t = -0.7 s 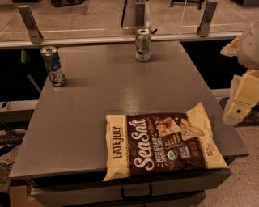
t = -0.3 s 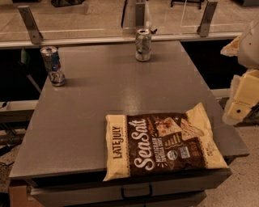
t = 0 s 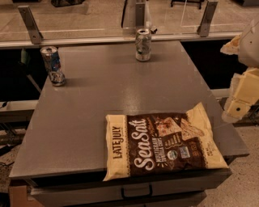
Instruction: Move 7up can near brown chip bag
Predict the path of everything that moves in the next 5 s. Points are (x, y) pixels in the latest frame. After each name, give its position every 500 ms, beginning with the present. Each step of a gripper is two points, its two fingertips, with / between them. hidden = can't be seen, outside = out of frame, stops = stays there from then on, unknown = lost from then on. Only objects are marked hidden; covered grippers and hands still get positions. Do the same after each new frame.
silver and green 7up can: (143, 45) (143, 45) (143, 45) (143, 45) (143, 45) (143, 45) (143, 45) (143, 45) (143, 45) (145, 44) (150, 42)
robot gripper: (227, 119)/(222, 51) (199, 98)/(202, 42) (181, 84)/(189, 34) (170, 76)/(182, 29) (165, 73)/(180, 29) (151, 64)/(166, 29) (138, 56)/(152, 28) (134, 54)/(147, 30) (132, 53)/(141, 34) (135, 48)/(139, 40) (141, 45)/(144, 37)

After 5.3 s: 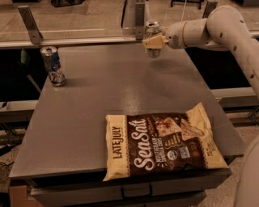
silver and green 7up can: (153, 40) (155, 44) (158, 49) (162, 59) (168, 76) (172, 84) (175, 90) (174, 92) (172, 92) stops
robot gripper: (144, 42)/(148, 34) (146, 48)/(150, 39) (149, 53)/(152, 43) (152, 62)/(155, 52) (158, 81)/(161, 70) (161, 89)/(165, 77) (164, 96)/(168, 82) (164, 102)/(170, 81) (163, 108)/(170, 76) (180, 103)/(189, 63) (202, 83)/(218, 38)

